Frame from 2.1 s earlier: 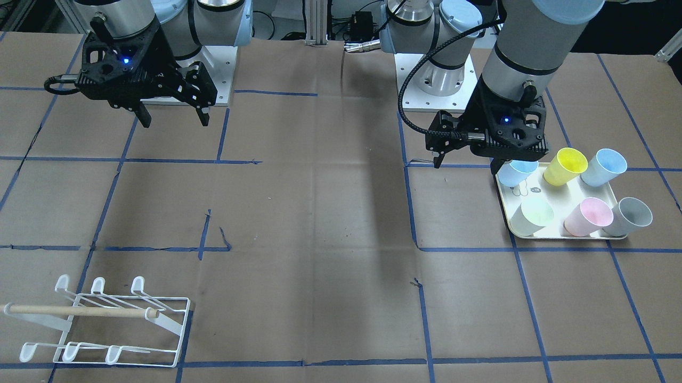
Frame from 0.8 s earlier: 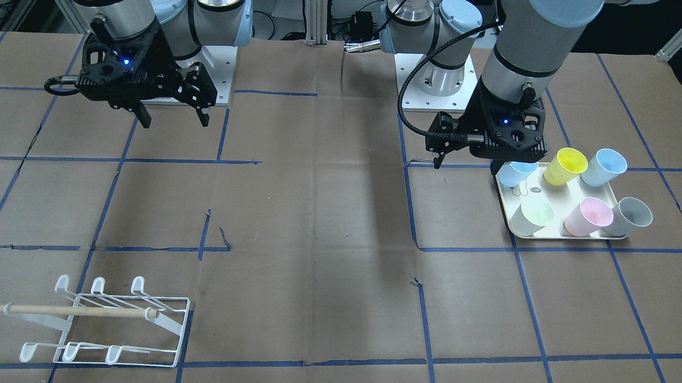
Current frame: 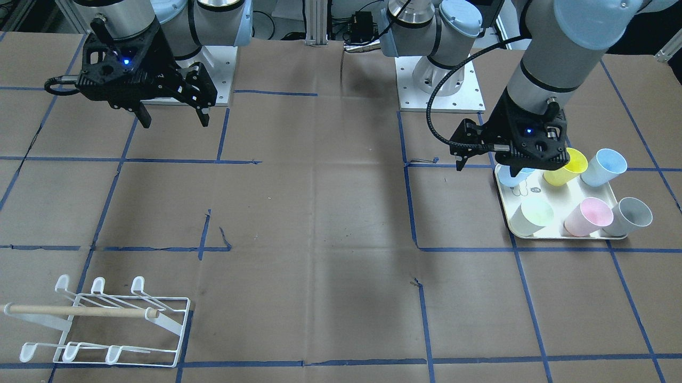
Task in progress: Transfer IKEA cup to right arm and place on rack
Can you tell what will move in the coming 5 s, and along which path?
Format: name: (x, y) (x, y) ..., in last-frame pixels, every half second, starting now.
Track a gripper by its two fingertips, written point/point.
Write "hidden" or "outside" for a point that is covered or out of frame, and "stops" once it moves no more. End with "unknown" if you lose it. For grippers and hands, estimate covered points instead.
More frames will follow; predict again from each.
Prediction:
white cup: (531, 217) (531, 217) (531, 217) (531, 217) (531, 217) (531, 217) (531, 217) (531, 218) (539, 218) (560, 217) (570, 219)
robot's left gripper: (509, 173)/(460, 168) (550, 174)/(503, 169) (571, 181)/(526, 174) (561, 198)/(519, 193) (546, 209)/(507, 204) (542, 205)/(506, 203) (546, 203)/(511, 202) (532, 206)/(517, 206) (527, 212)/(526, 212) (555, 211)/(554, 211) (564, 200)/(563, 200)
robot's right gripper: (204, 123)/(152, 124) (204, 123)/(151, 124) (204, 123)/(151, 124) (204, 122)/(151, 124) (204, 123)/(151, 124) (204, 122)/(152, 124) (204, 123)/(152, 124) (204, 123)/(152, 124) (204, 124)/(152, 125) (203, 128)/(150, 130) (193, 158)/(138, 157)

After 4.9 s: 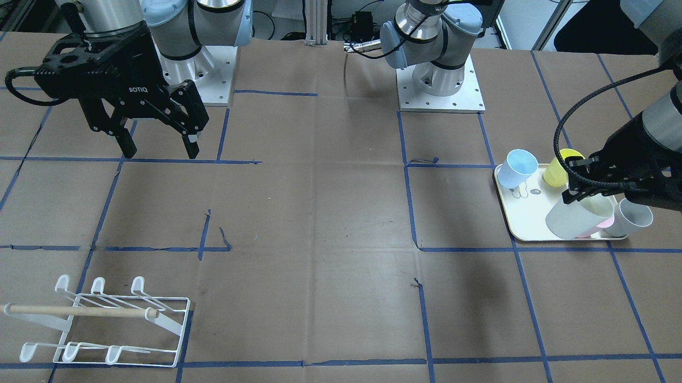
white cup: (578, 216) (515, 244) (452, 272) (383, 263) (328, 243) (309, 230) (291, 217) stops
robot's left gripper: (567, 199)/(566, 199) (521, 216)/(520, 216) (446, 247)/(445, 246) (378, 238)/(377, 237) (322, 213)/(321, 212) (305, 200)/(304, 199) (298, 195)/(298, 194) stops
robot's right gripper: (194, 153)/(137, 154) (203, 180)/(161, 173) (230, 188)/(211, 190) (232, 164)/(236, 175) (237, 190)/(243, 192) (249, 208)/(253, 204) (255, 212)/(257, 206) (263, 211)/(264, 205) (278, 213)/(275, 207) (286, 221)/(282, 214) (287, 225)/(283, 217)

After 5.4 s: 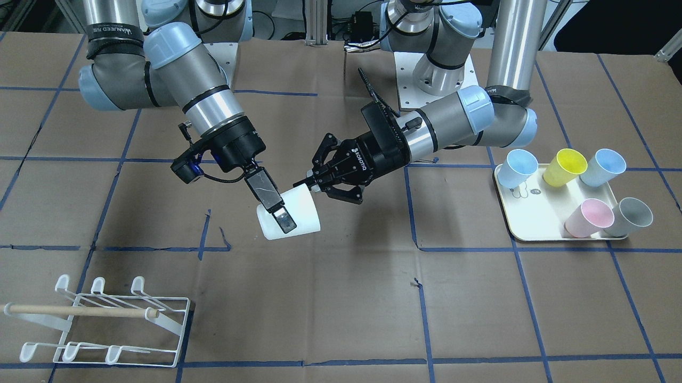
white cup: (289, 214) (290, 213) (290, 212) (283, 214) (237, 236) (184, 270) (124, 317) (94, 343) (93, 348) (93, 352) (98, 356)
robot's left gripper: (295, 192)/(294, 191) (295, 193)/(294, 191) (303, 206)/(290, 177) (327, 209)/(305, 163) (380, 221)/(351, 175) (439, 288)/(395, 252) (463, 291)/(414, 280) (475, 217)/(426, 212) (485, 161)/(435, 157) (511, 143)/(464, 140) (546, 123)/(506, 119)
robot's right gripper: (289, 227)/(286, 220) (292, 226)/(288, 220) (292, 226)/(289, 220) (292, 227)/(288, 221) (257, 242)/(254, 238) (203, 274)/(186, 277) (142, 319)/(105, 321) (90, 373)/(42, 374) (97, 372)/(50, 373) (107, 365)/(64, 365) (113, 365)/(70, 365)

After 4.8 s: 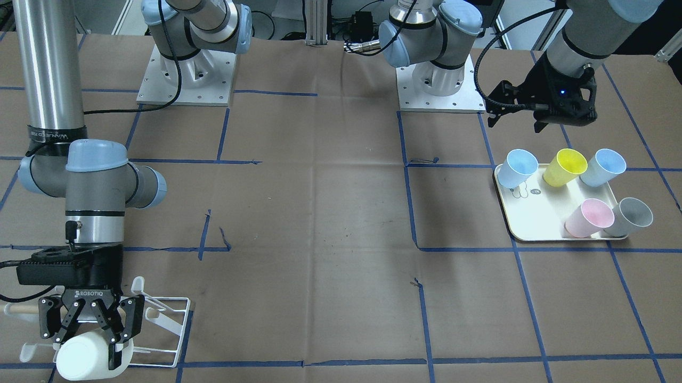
white cup: (93, 355) (106, 358) (120, 360) stops
light blue cup: (517, 168) (517, 168) (517, 168) (517, 168) (517, 168) (519, 169) (532, 171) (545, 173) (540, 201) (526, 242) (511, 283)
robot's left gripper: (533, 129)/(491, 125) (556, 121)/(517, 118) (546, 139)/(510, 136) (535, 161)/(500, 159) (519, 164)/(486, 161) (520, 164)/(490, 162) (509, 164)/(504, 163) (525, 164)/(524, 164) (567, 165)/(566, 164) (573, 221)/(572, 220) (514, 259)/(513, 258)
robot's right gripper: (110, 365)/(68, 365) (115, 365)/(72, 364) (122, 361)/(69, 359) (116, 360)/(60, 359) (129, 336)/(67, 343) (214, 271)/(156, 298) (234, 235)/(207, 252) (235, 202)/(233, 221) (236, 206)/(240, 223) (237, 213)/(241, 227) (236, 214)/(240, 228)

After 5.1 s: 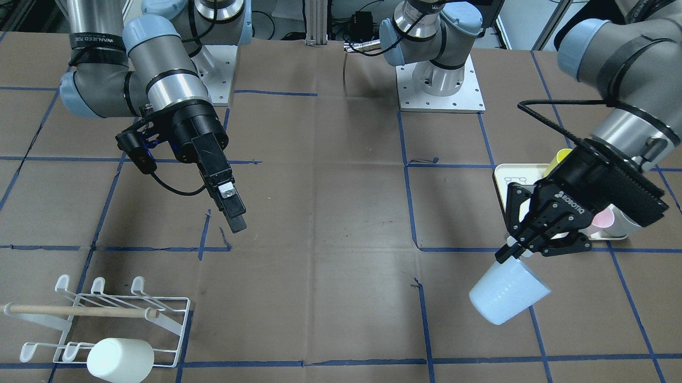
light blue cup: (508, 290) (434, 269) (359, 248) (284, 227) (273, 221) (271, 219) stops
robot's left gripper: (501, 261)/(499, 261) (398, 239)/(397, 238) (319, 215)/(318, 214) (286, 203)/(286, 202) (282, 199)/(281, 198) (279, 197)/(279, 196) (279, 196)/(278, 195) (279, 196)/(278, 195) (278, 196)/(278, 195) (278, 196)/(278, 195) (288, 209)/(274, 176)
robot's right gripper: (236, 214)/(239, 228) (236, 215)/(239, 228) (240, 236)/(243, 243) (240, 242)/(245, 246) (237, 244)/(243, 246) (238, 245)/(245, 246) (254, 237)/(258, 240) (265, 232)/(267, 235) (268, 234)/(269, 236) stops

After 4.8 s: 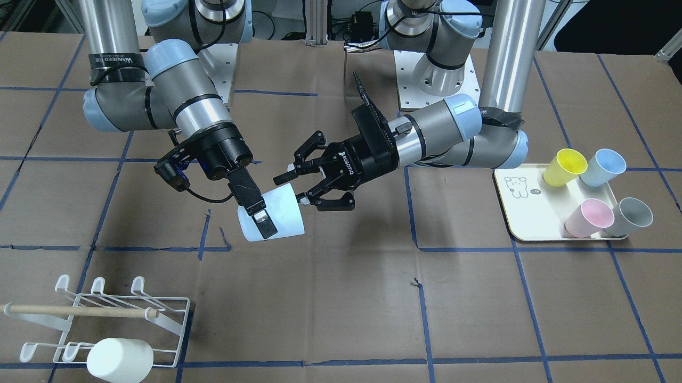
light blue cup: (271, 214) (271, 214) (239, 226) (181, 251) (98, 289) (29, 324) (12, 350) (8, 360) (16, 356) (31, 357) (46, 359)
robot's left gripper: (282, 203)/(275, 186) (300, 214)/(279, 166) (358, 214)/(333, 166) (416, 249)/(381, 204) (471, 301)/(428, 282) (470, 292)/(427, 287) (482, 225)/(433, 220) (486, 165)/(437, 160) (488, 157)/(438, 152) stops
robot's right gripper: (271, 236)/(271, 238) (271, 236)/(271, 238) (235, 249)/(234, 254) (153, 273)/(131, 283) (82, 311)/(40, 319) (20, 354)/outside outside outside (21, 377)/outside (35, 371)/outside (30, 367)/outside

